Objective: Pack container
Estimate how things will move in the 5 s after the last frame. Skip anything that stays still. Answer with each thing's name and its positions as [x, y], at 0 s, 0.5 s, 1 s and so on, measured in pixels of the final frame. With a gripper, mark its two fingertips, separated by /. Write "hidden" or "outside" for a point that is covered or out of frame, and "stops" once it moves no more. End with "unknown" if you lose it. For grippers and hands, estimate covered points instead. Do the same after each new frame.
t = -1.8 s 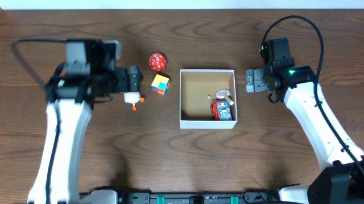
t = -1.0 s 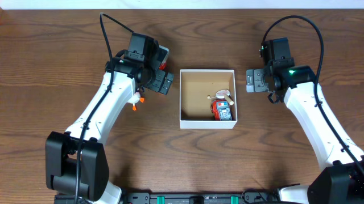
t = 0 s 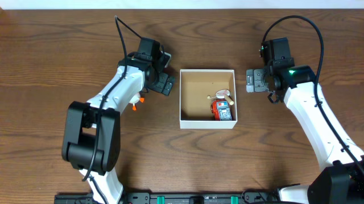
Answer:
robot's left gripper: [146, 77]/[169, 86] [147, 78]/[169, 87] [148, 79]/[169, 88] [151, 85]/[166, 91] [153, 82]/[163, 86] [148, 72]/[160, 76] [182, 86]/[194, 92] [198, 99]/[209, 106] [189, 110]/[201, 114] [184, 113]/[201, 117] [185, 108]/[205, 112]

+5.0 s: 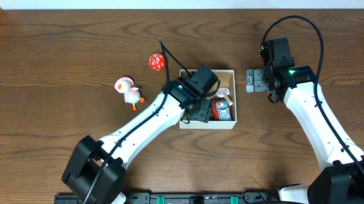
white and pink toy duck: [129, 93] hidden [129, 93] [129, 93] [130, 95] [133, 87] [164, 77] [203, 89] [201, 92] [199, 94] [199, 95]
robot's left gripper: [185, 108]/[205, 112] [151, 85]/[180, 85] [113, 83]/[139, 69] [118, 98]/[140, 84] [129, 98]/[130, 97] [127, 90]/[128, 89] [166, 80]/[167, 80] [201, 91]/[202, 92] [195, 90]/[200, 91] [183, 86]/[208, 93] [173, 80]/[199, 86]

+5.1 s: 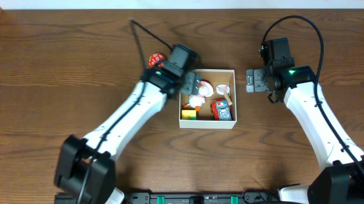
red many-sided die: [158, 62] [158, 62] [158, 62] hidden hidden hidden hidden [159, 71] [165, 104] [170, 146] [168, 177]
robot's left gripper: [167, 77]/[193, 80] [141, 57]/[169, 54] [138, 47]/[164, 46] [144, 57]/[168, 57] [143, 55]/[166, 55] [149, 55]/[159, 55] [150, 55]/[157, 55] [147, 50]/[154, 50] [183, 72]/[183, 73] [160, 91]/[161, 91] [143, 120]/[157, 121]

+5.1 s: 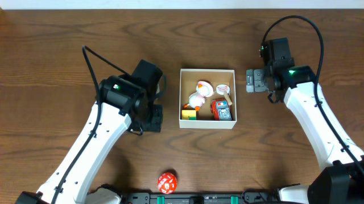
red many-sided die: [167, 183] [160, 184] [159, 185] [161, 185] [162, 185] [161, 185] [163, 185] [172, 156] [189, 94] [199, 83] [208, 87]
robot's left gripper: [142, 125]/[156, 126] [147, 147]/[162, 149] [149, 164]/[163, 166] [151, 171]/[171, 174] [151, 178]/[174, 182] [150, 182]/[172, 184] [161, 184]/[163, 184] [168, 165]/[172, 165] [187, 85]/[191, 86] [200, 67]/[203, 67] [206, 72]/[214, 73]

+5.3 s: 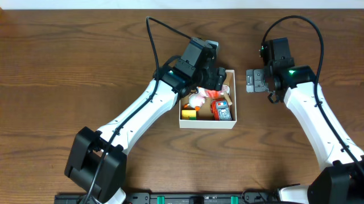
robot's left gripper: [203, 70]/[225, 75] [201, 68]/[223, 73] [152, 50]/[178, 48] [129, 54]/[154, 48] stops
robot's right gripper: [253, 80]/[284, 78] [253, 80]/[284, 78] [253, 80]/[284, 78] [253, 80]/[284, 78] [253, 80]/[284, 78] [253, 80]/[284, 78] [257, 74]/[290, 73] [288, 77]/[331, 79] [308, 131]/[350, 134] [277, 106]/[309, 110] [272, 112]/[301, 115]

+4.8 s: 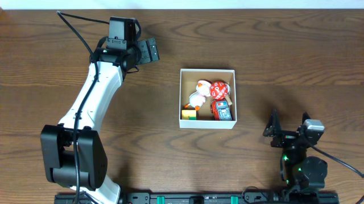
robot's left gripper: [129, 54]/[154, 48] [129, 54]/[154, 48] [129, 54]/[154, 48] [129, 54]/[154, 48] [129, 54]/[154, 48] [126, 56]/[151, 50] [79, 73]/[116, 67] [64, 148]/[101, 148] [94, 112]/[123, 109] [103, 117]/[130, 114] [102, 118]/[131, 117]

